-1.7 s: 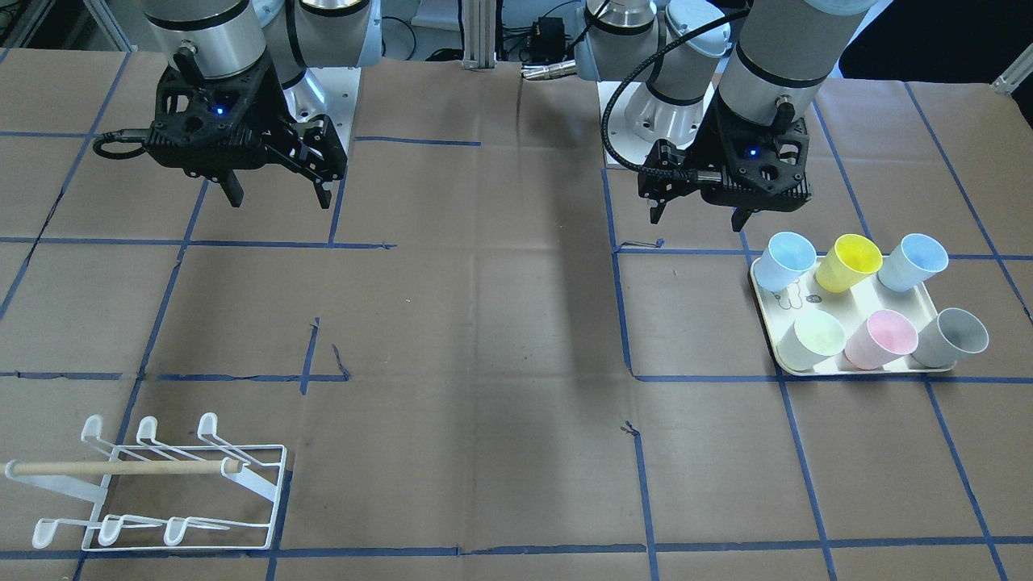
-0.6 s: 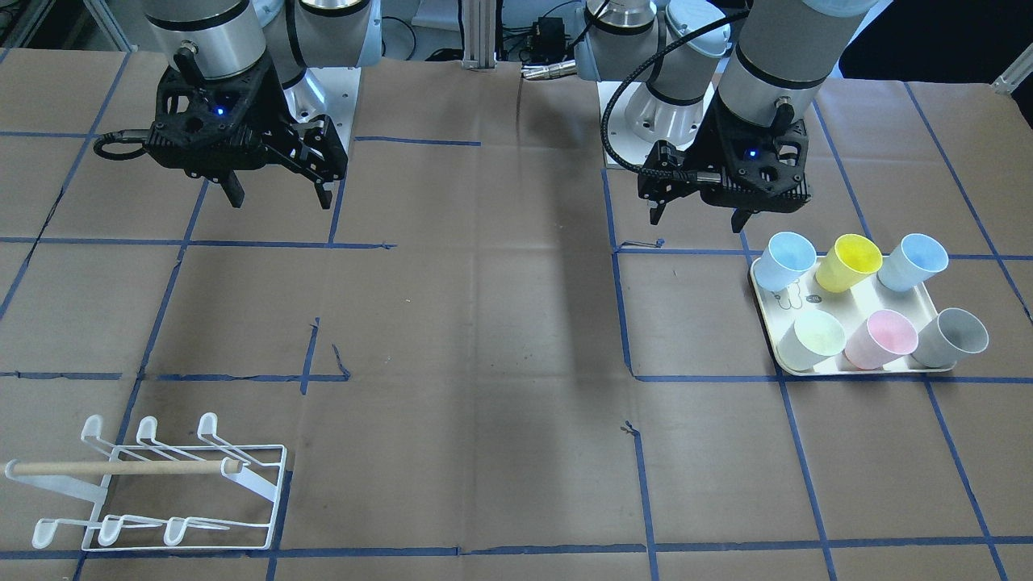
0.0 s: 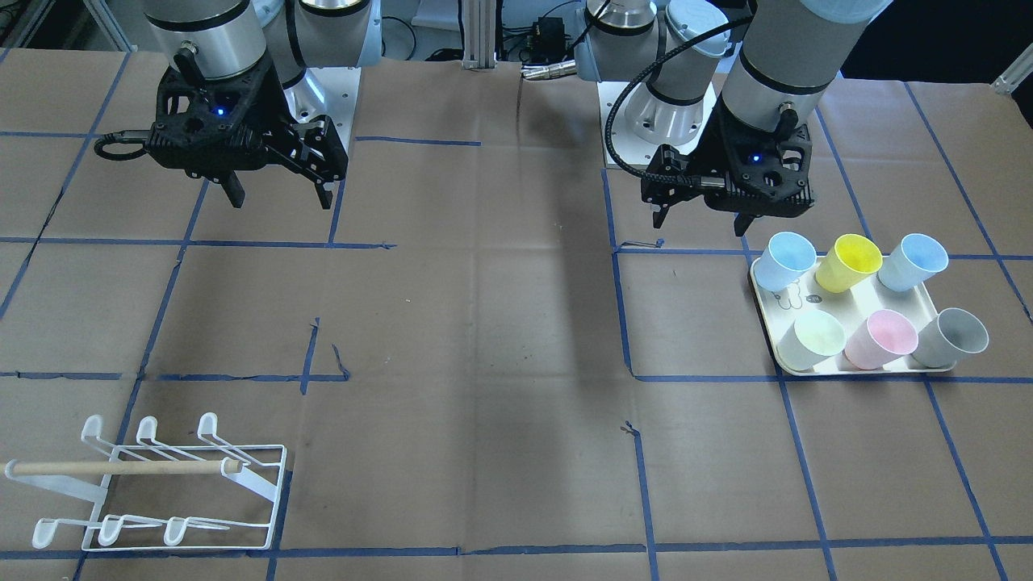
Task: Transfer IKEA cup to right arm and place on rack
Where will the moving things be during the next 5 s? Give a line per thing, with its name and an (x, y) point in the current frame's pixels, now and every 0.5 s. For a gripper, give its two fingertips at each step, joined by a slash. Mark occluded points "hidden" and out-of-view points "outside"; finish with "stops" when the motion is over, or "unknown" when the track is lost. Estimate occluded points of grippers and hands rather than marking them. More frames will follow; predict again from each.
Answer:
white plastic cup: (810, 339) (810, 339) (810, 339) (810, 339) (810, 339) (810, 339) (810, 339) (810, 339) (810, 339) (821, 339) (846, 339)
robot's left gripper: (734, 231)/(661, 224) (803, 242)/(731, 238) (865, 250)/(795, 244) (877, 259)/(812, 254) (863, 299)/(802, 297) (842, 327)/(786, 326) (826, 326)/(772, 325) (822, 326)/(770, 324) (809, 327)/(783, 326) (803, 326)/(802, 326) (833, 320)/(832, 320)
robot's right gripper: (326, 204)/(246, 203) (326, 203)/(246, 202) (326, 203)/(246, 202) (328, 203)/(248, 202) (335, 216)/(257, 214) (360, 245)/(291, 239) (395, 260)/(345, 253) (427, 253)/(400, 254) (446, 217)/(438, 226) (453, 201)/(446, 215) (453, 199)/(447, 215)

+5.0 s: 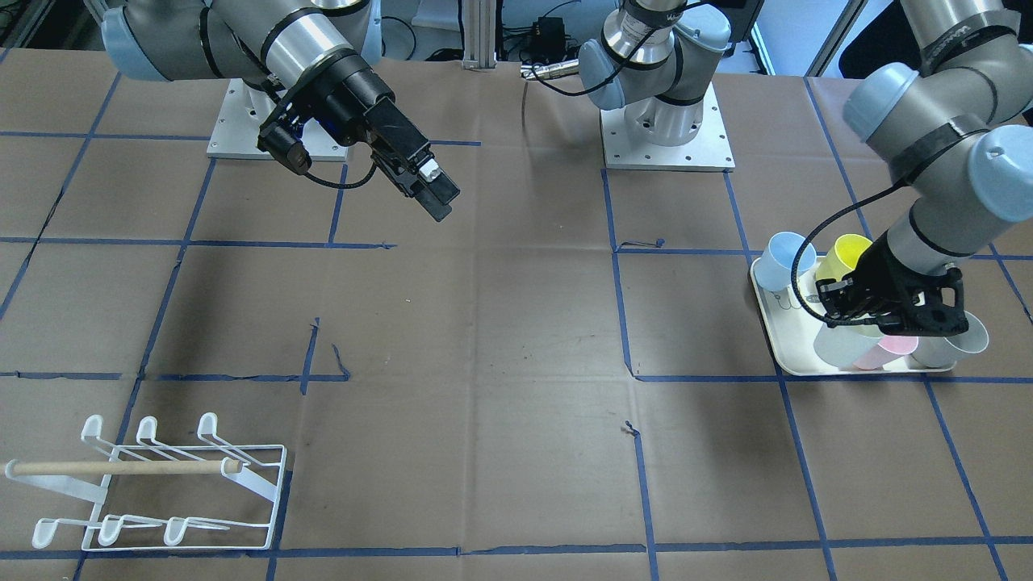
white plastic cup: (846, 339) (842, 359) (839, 380) (823, 398) (734, 402) (651, 355) (568, 308) (544, 298) (519, 287) (505, 280) (504, 279)
robot's left gripper: (833, 320)/(832, 320) (861, 289)/(859, 289) (858, 312)/(856, 312) (798, 373)/(796, 372) (709, 359)/(707, 358) (631, 315)/(629, 313) (562, 274)/(561, 272) (524, 255)/(523, 253) (513, 252)/(512, 251) (503, 250)/(502, 248) (503, 249)/(502, 247)
robot's right gripper: (453, 199)/(447, 215) (453, 198)/(447, 214) (451, 195)/(446, 213) (449, 202)/(443, 226) (450, 223)/(444, 241) (421, 248)/(418, 262) (416, 254)/(414, 266) (422, 255)/(418, 266) (439, 254)/(431, 264) (464, 253)/(453, 261) (487, 273)/(474, 277)

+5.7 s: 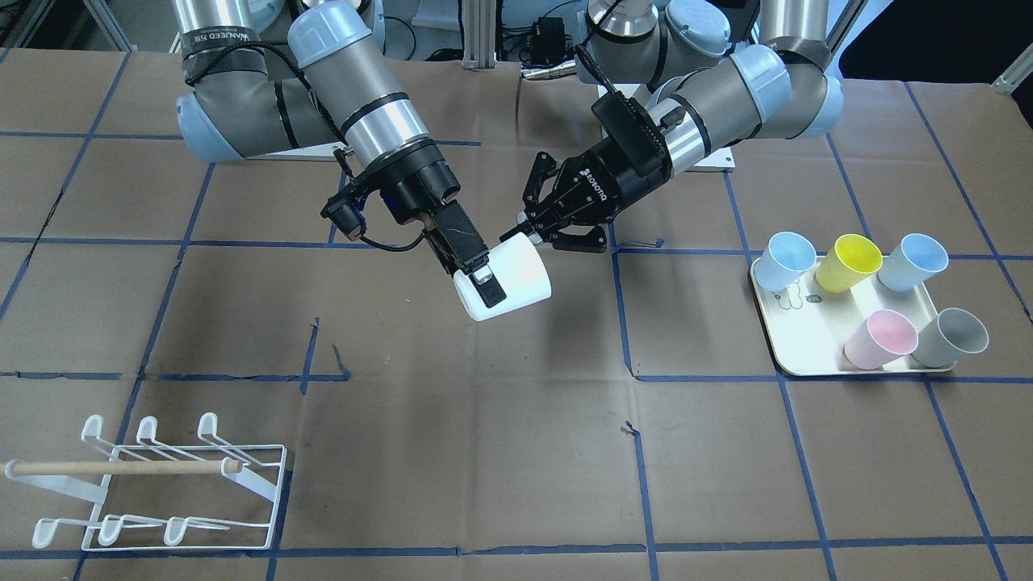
white plastic cup: (502, 278) (502, 276) (502, 274) (502, 272) (505, 270) (463, 291) (403, 320) (335, 366) (256, 433) (176, 499) (143, 530)
robot's left gripper: (503, 247)/(502, 246) (503, 246)/(502, 244) (503, 244)/(502, 243) (504, 243)/(503, 241) (513, 255)/(497, 231) (542, 267)/(499, 204) (624, 282)/(566, 224) (719, 299)/(646, 261) (796, 283)/(718, 260) (823, 247)/(741, 237) (776, 238)/(695, 234)
robot's right gripper: (496, 301)/(483, 300) (496, 305)/(483, 303) (499, 307)/(487, 306) (501, 309)/(491, 307) (502, 307)/(491, 306) (502, 309)/(491, 308) (448, 340)/(437, 341) (323, 391)/(295, 395) (244, 460)/(191, 460) (171, 542)/(105, 539) outside

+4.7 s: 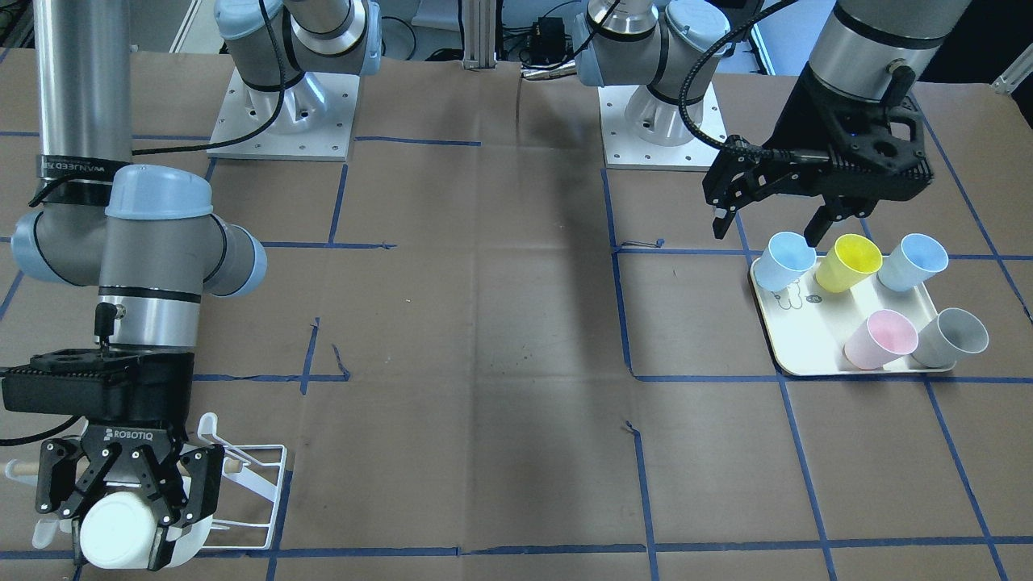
white plastic cup: (142, 528) (143, 532) (145, 536) (156, 538) (170, 539) (185, 541) stops
robot's left gripper: (807, 242)/(724, 234) (761, 232)/(683, 228) (772, 219)/(700, 217) (835, 204)/(769, 202) (859, 201)/(799, 200) (828, 227)/(772, 228) (798, 242)/(746, 243) (791, 249)/(740, 249) (789, 251)/(747, 252) (775, 254)/(764, 254) (782, 254)/(780, 254)
robot's right gripper: (159, 566)/(91, 563) outside outside/(93, 578) (166, 575)/(105, 568) (194, 566)/(106, 557) (189, 567)/(99, 558) (151, 528)/(40, 521) (227, 435)/(126, 439) (326, 352)/(254, 374) (368, 316)/(335, 345) (393, 281)/(388, 314)

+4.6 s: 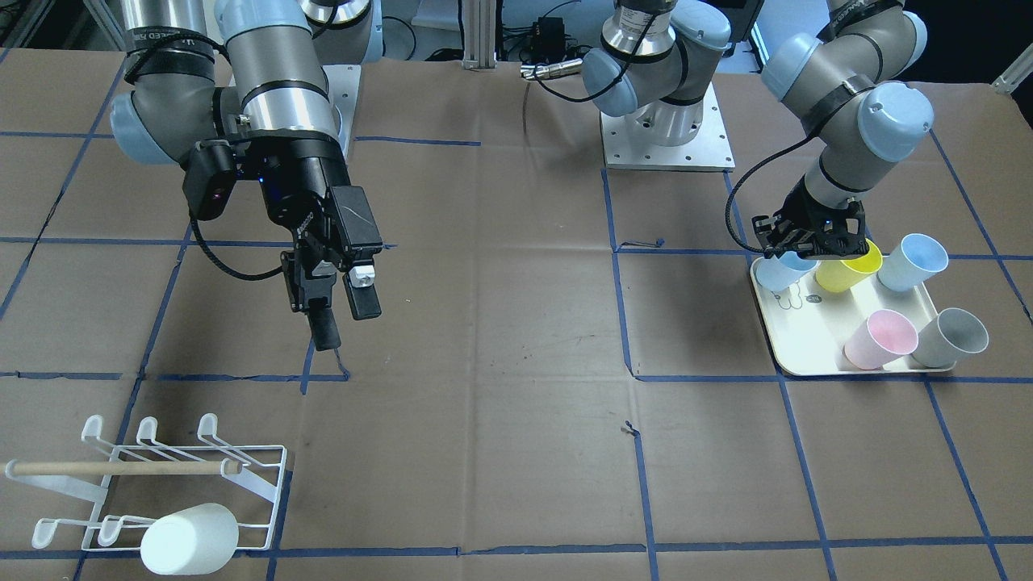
light blue plastic cup: (784, 263) (797, 266) (824, 279) (852, 294) (881, 308) (832, 344) (767, 366) (663, 353) (580, 330) (525, 310) (512, 298)
robot's left gripper: (773, 254)/(766, 254) (787, 254)/(785, 254) (844, 235)/(842, 235) (877, 249)/(875, 249) (854, 306)/(852, 305) (805, 326)/(803, 325) (729, 327)/(728, 326) (654, 312)/(653, 310) (581, 300)/(580, 299) (522, 271)/(521, 269) (519, 264)/(518, 262)
robot's right gripper: (372, 311)/(344, 341) (394, 280)/(391, 312) (395, 283)/(395, 311) (395, 285)/(394, 312) (395, 286)/(394, 313) (396, 287)/(395, 313) (396, 285)/(395, 311) (395, 286)/(394, 312) (392, 289)/(392, 314) (412, 288)/(413, 309) (422, 288)/(429, 303)

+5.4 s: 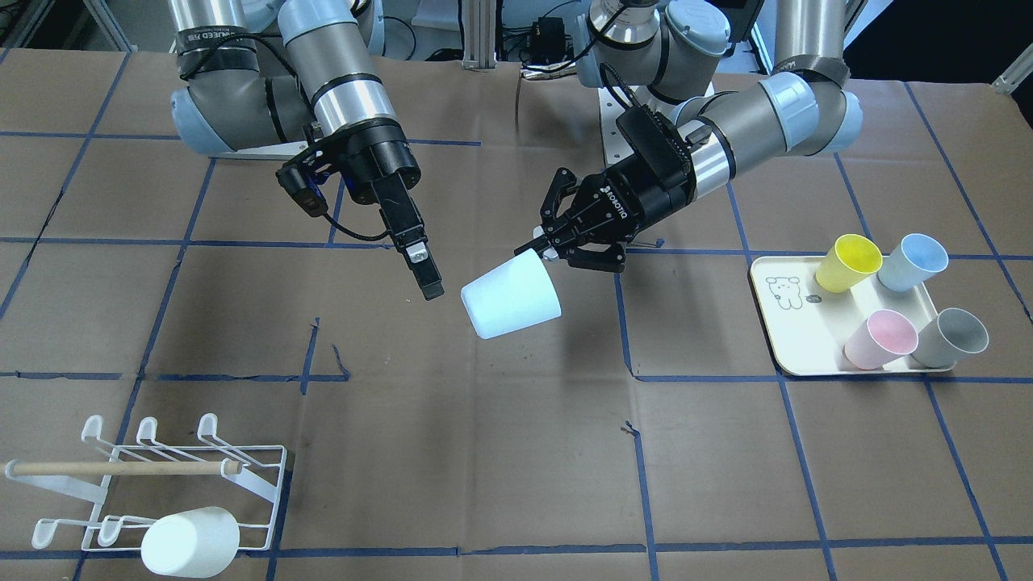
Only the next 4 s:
robot's left gripper: (517, 261)/(516, 259) (516, 258)/(515, 257) (515, 256)/(514, 255) (515, 255)/(514, 254) (515, 255)/(514, 253) (515, 255)/(514, 253) (516, 255)/(514, 253) (535, 276)/(506, 226) (575, 293)/(531, 227)
robot's right gripper: (432, 286)/(436, 296) (466, 279)/(463, 286) (476, 285)/(473, 292) (484, 294)/(481, 298) (497, 302)/(492, 304) (501, 305)/(495, 307) (504, 307)/(499, 309) (504, 307)/(499, 309) (499, 314)/(495, 317)

